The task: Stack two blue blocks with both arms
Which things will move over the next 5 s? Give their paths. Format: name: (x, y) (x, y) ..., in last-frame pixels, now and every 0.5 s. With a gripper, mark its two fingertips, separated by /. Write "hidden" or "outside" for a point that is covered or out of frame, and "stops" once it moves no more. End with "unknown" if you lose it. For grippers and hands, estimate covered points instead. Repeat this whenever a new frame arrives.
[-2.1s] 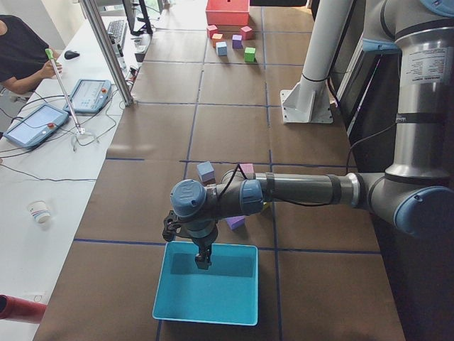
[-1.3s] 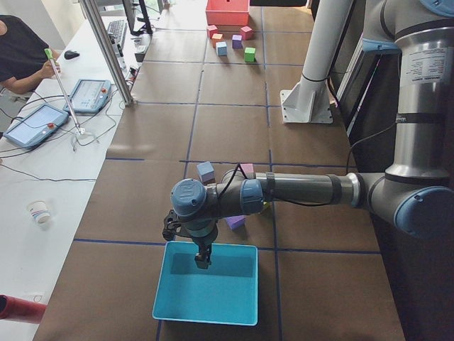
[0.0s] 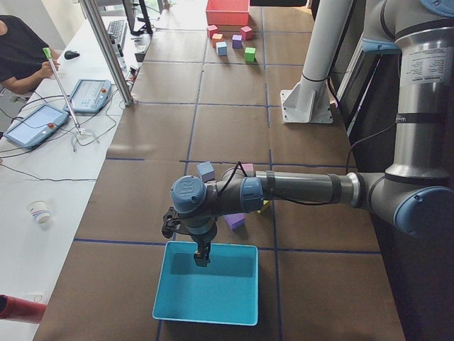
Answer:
robot's left gripper: (208, 261)/(214, 235) (207, 260)/(213, 233) (206, 258)/(213, 231) (206, 257)/(213, 231) (206, 257)/(212, 230) (205, 256)/(212, 230) (205, 254)/(212, 228) (207, 251)/(214, 225) stops
robot's right gripper: outside (217, 1)/outside (213, 17)/(213, 12) (215, 32)/(215, 26) (218, 43)/(217, 36) (220, 48)/(219, 40) (221, 50)/(219, 42) (221, 51)/(220, 43) (221, 52)/(220, 44) (219, 48)/(218, 44) (214, 42)/(214, 37)

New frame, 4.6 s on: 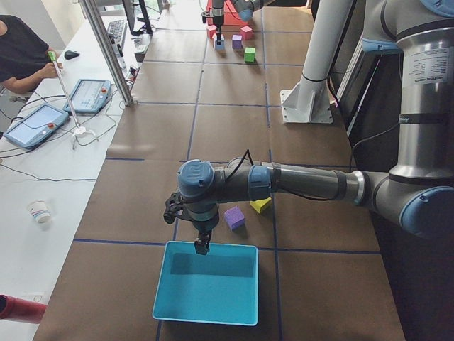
light blue block: (219, 43) (217, 45) (215, 60) (215, 84) (216, 97) (217, 101) (218, 101) (218, 102) (218, 102) (218, 102) hidden
robot's left gripper: (207, 250)/(214, 224) (206, 249)/(214, 223) (207, 250)/(214, 224) (208, 253)/(215, 227) (208, 254)/(215, 228) (209, 255)/(216, 228) (209, 254)/(216, 228) (208, 252)/(215, 226) (197, 222)/(204, 197) (201, 178)/(204, 157) (205, 159)/(204, 141)
robot's right gripper: (218, 46)/(217, 41) (214, 45)/(214, 40) (212, 76)/(212, 71) (212, 95)/(214, 88) (214, 101)/(216, 95) (215, 104)/(217, 97) (214, 104)/(217, 93) (213, 88)/(217, 77) (211, 60)/(215, 50) (206, 33)/(208, 25) (204, 14)/(204, 6)

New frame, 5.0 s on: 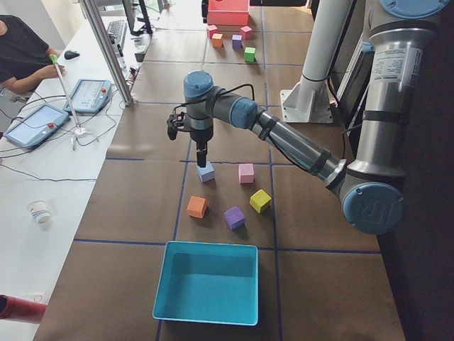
light blue block: (206, 171) (206, 171) (206, 171) (206, 171) (206, 171) (206, 171) (206, 168) (211, 147) (214, 127) (214, 107) (214, 88)
reacher stick with green handle: (67, 99) (67, 99) (67, 99) (67, 99) (67, 99) (67, 99) (67, 99) (67, 99) (69, 98) (73, 97) (77, 96)
robot's left gripper: (205, 159)/(204, 141) (200, 166)/(196, 151) (199, 172)/(194, 157) (205, 175)/(199, 161) (208, 177)/(202, 164) (209, 181)/(204, 168) (209, 176)/(206, 167) (214, 155)/(211, 147) (214, 123)/(213, 116) (212, 101)/(212, 95) (214, 92)/(216, 86)
robot's right gripper: (204, 13)/(204, 5) (207, 3)/outside outside outside outside outside outside outside outside outside outside

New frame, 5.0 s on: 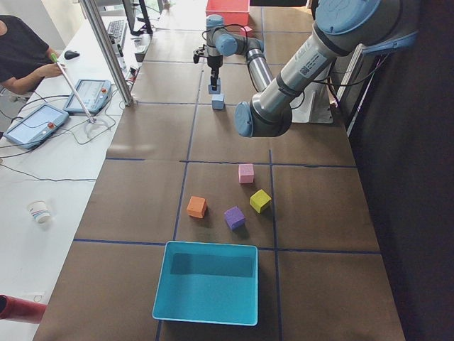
robot's left gripper: (214, 92)/(216, 86) (217, 91)/(218, 86) (218, 94)/(219, 89) (217, 95)/(218, 90) (216, 97)/(218, 91) (215, 97)/(218, 88) (214, 89)/(216, 80) (217, 81)/(219, 71) (207, 107)/(211, 94) (191, 145)/(196, 127) (181, 210)/(189, 187)

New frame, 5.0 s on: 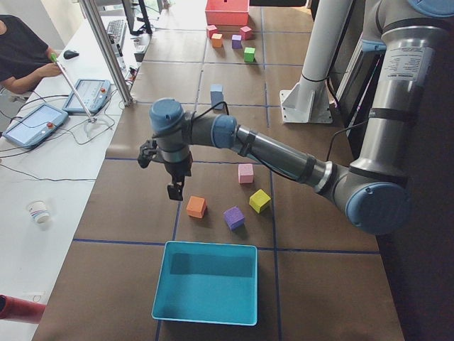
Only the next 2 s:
robot's left gripper: (181, 213)/(189, 190) (190, 253)/(196, 227) (196, 254)/(200, 227) stops

